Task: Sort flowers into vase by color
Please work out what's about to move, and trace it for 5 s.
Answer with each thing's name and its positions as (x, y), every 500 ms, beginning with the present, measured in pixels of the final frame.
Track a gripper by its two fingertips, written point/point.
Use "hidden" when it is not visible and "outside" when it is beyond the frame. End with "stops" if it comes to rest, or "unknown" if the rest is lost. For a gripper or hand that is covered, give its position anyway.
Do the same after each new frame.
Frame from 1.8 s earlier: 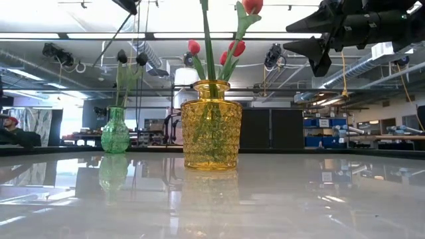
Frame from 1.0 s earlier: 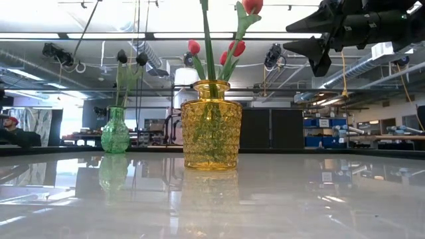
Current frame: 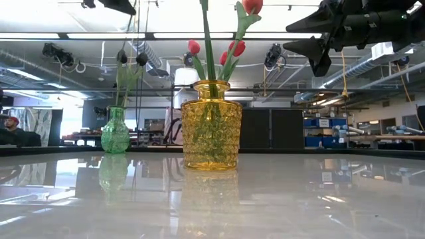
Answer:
black tulip with green stem: (129, 21) (128, 31) (126, 41) (125, 48) (124, 56) (123, 63) (122, 68) (120, 77) (120, 82) (120, 88) (120, 90)
robot's left gripper: (135, 13)/(135, 13) (133, 39)/(134, 39) (130, 42)/(130, 42) (126, 47)/(126, 47) (126, 55)/(126, 55) (124, 63)/(124, 63) (122, 68)/(122, 68) (120, 69)/(124, 68) (117, 71)/(125, 70) (110, 69)/(124, 68) (116, 69)/(128, 62)

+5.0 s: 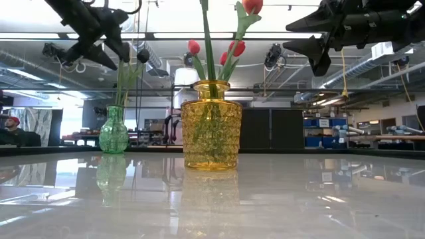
robot's left gripper: (116, 69)/(128, 62) (125, 61)/(134, 52) (149, 61)/(151, 50) (153, 72)/(150, 59) (138, 78)/(134, 67) (134, 81)/(128, 71) (132, 66)/(125, 60) (127, 45)/(119, 38) (119, 45)/(109, 32) (113, 66)/(101, 57) (114, 75)/(101, 66)

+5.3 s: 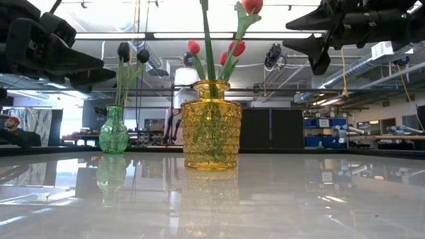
robot's right gripper: (286, 27)/(283, 44) (286, 27)/(283, 44) (287, 26)/(284, 43) (310, 6)/(303, 20) (338, 11)/(326, 23) (346, 21)/(334, 31) (349, 49)/(336, 57) stops

